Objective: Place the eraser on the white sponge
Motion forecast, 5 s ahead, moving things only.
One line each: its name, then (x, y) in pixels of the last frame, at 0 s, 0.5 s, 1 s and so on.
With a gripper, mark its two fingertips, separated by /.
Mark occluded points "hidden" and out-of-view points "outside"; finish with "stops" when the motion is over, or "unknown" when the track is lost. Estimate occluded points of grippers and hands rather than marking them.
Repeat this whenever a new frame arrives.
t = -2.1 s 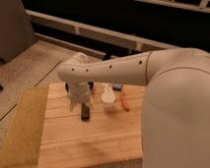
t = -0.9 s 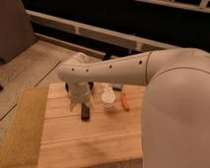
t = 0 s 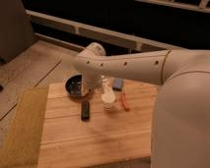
black eraser: (85, 111) (85, 111) (85, 111) (85, 110) (85, 110) (85, 110) (85, 110) (85, 105) (93, 96) (106, 87) (105, 87)
robot's right gripper: (84, 96)/(103, 93) (78, 102)/(96, 96) (75, 107)/(92, 100) (77, 109)/(92, 102) (76, 111)/(91, 104) (78, 111)/(93, 105) (82, 108)/(89, 106) (84, 103)/(85, 102) (91, 92)/(92, 91) (106, 84)/(107, 83) (106, 84)/(107, 83)

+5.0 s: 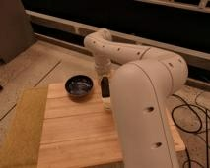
black eraser: (105, 87) hidden hidden hidden (119, 78) (119, 80) stops
robot's right gripper: (106, 84)/(107, 83) (112, 81)/(113, 80) (120, 76)/(121, 76) (122, 71)/(123, 71) (116, 74)/(117, 74) (115, 77)/(120, 75) (114, 78)/(121, 76) (114, 78)/(121, 76) (115, 78)/(121, 76) (112, 79)/(123, 75) (110, 79)/(126, 74)

